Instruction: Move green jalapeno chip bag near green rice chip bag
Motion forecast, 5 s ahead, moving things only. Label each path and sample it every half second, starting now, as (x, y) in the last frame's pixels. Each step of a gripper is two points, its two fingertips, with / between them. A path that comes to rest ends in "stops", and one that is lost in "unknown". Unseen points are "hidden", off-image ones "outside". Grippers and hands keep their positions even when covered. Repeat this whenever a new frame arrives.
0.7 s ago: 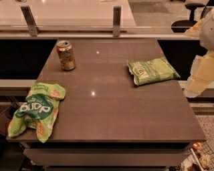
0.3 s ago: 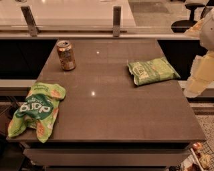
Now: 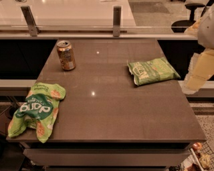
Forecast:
robot gripper: (187, 92)/(186, 32) (184, 83)/(185, 30) (180, 80)/(183, 32) (173, 79)/(179, 36) (163, 79)/(171, 40) (153, 77)/(161, 42) (150, 78)/(158, 46) (150, 80)/(157, 51) (148, 82)/(154, 58) (147, 82)/(151, 63) (147, 79)/(151, 64)

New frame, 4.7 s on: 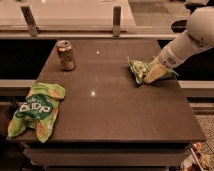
green jalapeno chip bag: (152, 70) (153, 69) (155, 67) (156, 66) (155, 67) (141, 69) (125, 74) (116, 83) (110, 89) (105, 95) (103, 97)
robot gripper: (146, 81)/(150, 64) (148, 78)/(152, 64) (149, 75)/(153, 65) (151, 74)/(155, 65) (149, 75)/(153, 66) (135, 79)/(140, 68) (120, 84)/(126, 73) (109, 93)/(115, 81) (102, 99)/(108, 88) (96, 105)/(102, 94) (94, 107)/(100, 96)

